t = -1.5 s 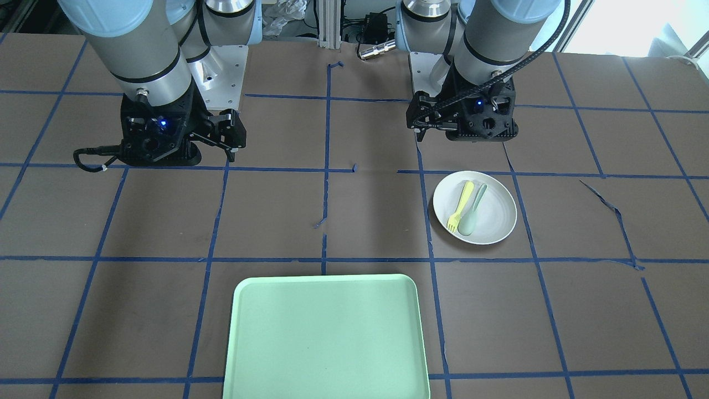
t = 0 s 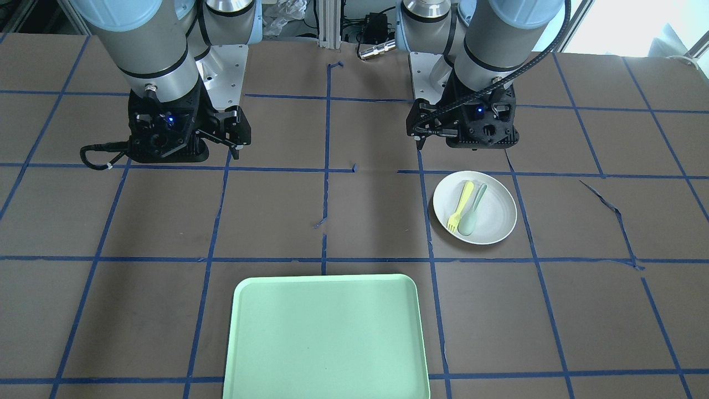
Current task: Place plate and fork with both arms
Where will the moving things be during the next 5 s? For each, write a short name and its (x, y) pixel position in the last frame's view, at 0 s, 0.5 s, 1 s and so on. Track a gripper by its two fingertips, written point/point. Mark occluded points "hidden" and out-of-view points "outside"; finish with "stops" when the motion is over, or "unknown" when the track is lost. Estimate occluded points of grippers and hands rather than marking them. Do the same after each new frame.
robot's left gripper: (470, 146)/(420, 146) (472, 147)/(422, 147) (473, 146)/(423, 146) (472, 146)/(422, 146) (472, 147)/(422, 147) (472, 146)/(422, 146) (473, 146)/(423, 146) (504, 158)/(455, 161) (547, 188)/(504, 186) (554, 207)/(517, 196) (541, 227)/(509, 214)
robot's right gripper: (236, 155)/(180, 157) (244, 156)/(189, 159) (244, 157)/(189, 159) (243, 157)/(188, 159) (243, 157)/(188, 160) (243, 157)/(188, 160) (243, 157)/(188, 160) (242, 159)/(187, 161) (241, 161)/(186, 163) (227, 165)/(172, 165) (225, 166)/(170, 165)

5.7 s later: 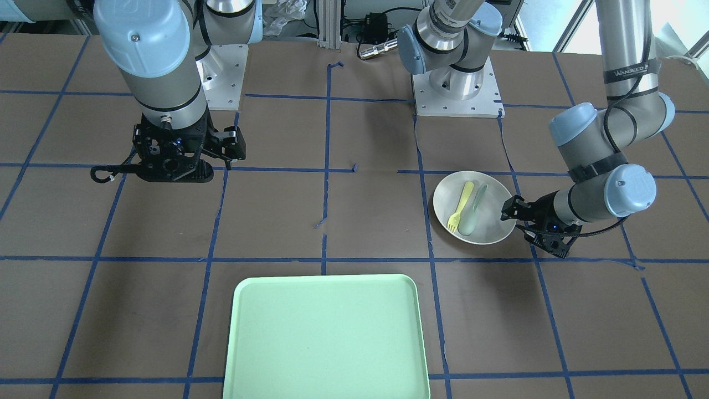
white round plate: (475, 207) (476, 208) (479, 212) (487, 217) (474, 235) (427, 268) (390, 296) (363, 316) (336, 337) (321, 348) (321, 348)
yellow plastic fork: (461, 206) (462, 207) (465, 213) (472, 220) (458, 238) (412, 273) (375, 301) (348, 322) (322, 342) (307, 354) (307, 354)
pale green spoon: (473, 212) (474, 213) (478, 216) (486, 220) (473, 237) (428, 271) (391, 298) (364, 318) (337, 338) (322, 349) (322, 349)
robot's left gripper: (526, 229)/(502, 216) (512, 224)/(506, 221) (515, 224)/(513, 223) (529, 219)/(527, 219) (527, 226)/(526, 225) (474, 253)/(473, 253) (427, 295)/(425, 295) (389, 332)/(388, 332) (373, 341)/(371, 341) (369, 341)/(364, 341) (425, 333)/(386, 332)
robot's right gripper: (228, 166)/(174, 166) (229, 166)/(175, 166) (228, 166)/(175, 166) (228, 171)/(173, 171) (228, 171)/(174, 171) (229, 171)/(174, 172) (230, 174)/(176, 174) (231, 174)/(177, 175) (232, 176)/(179, 176) (234, 189)/(180, 190) (241, 229)/(185, 231)

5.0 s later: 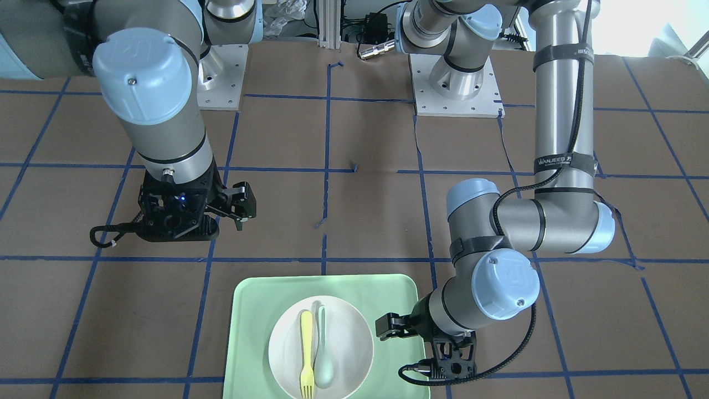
yellow plastic fork: (307, 354) (307, 354) (307, 354) (307, 354) (307, 354) (307, 354) (307, 354) (307, 355) (306, 356) (291, 357) (271, 359)
robot's left gripper: (419, 335)/(382, 335) (488, 284)/(442, 283) (513, 257)/(468, 253) (511, 246)/(467, 241) (512, 246)/(468, 241) (512, 248)/(469, 243) (515, 249)/(471, 244) (517, 250)/(473, 245) (521, 251)/(478, 245) stops
robot's right gripper: (239, 226)/(183, 228) (261, 283)/(207, 291) (286, 324)/(250, 331) (300, 335)/(279, 339) (314, 350)/(291, 354) (316, 352)/(295, 356) (318, 344)/(298, 348) (317, 343)/(299, 347) (310, 344)/(306, 345) (305, 340)/(300, 341) (269, 354)/(264, 355)

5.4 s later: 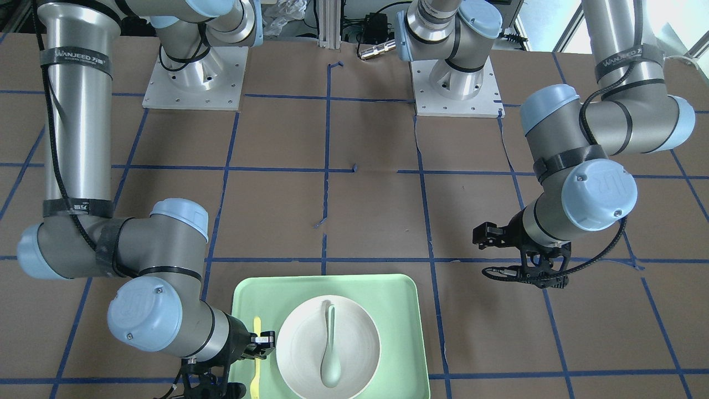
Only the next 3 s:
yellow plastic fork: (256, 360) (264, 358) (272, 357) stops
robot's left gripper: (526, 250)/(482, 245) (525, 251)/(481, 246) (522, 250)/(477, 245) (513, 236)/(466, 233) (498, 199)/(448, 199) (497, 184)/(447, 184) (497, 194)/(447, 194)
robot's right gripper: (265, 354)/(260, 355) (270, 348)/(255, 351) (263, 341)/(217, 348) (231, 281)/(177, 288) (221, 202)/(164, 208) (233, 174)/(178, 180) (224, 171)/(167, 176)

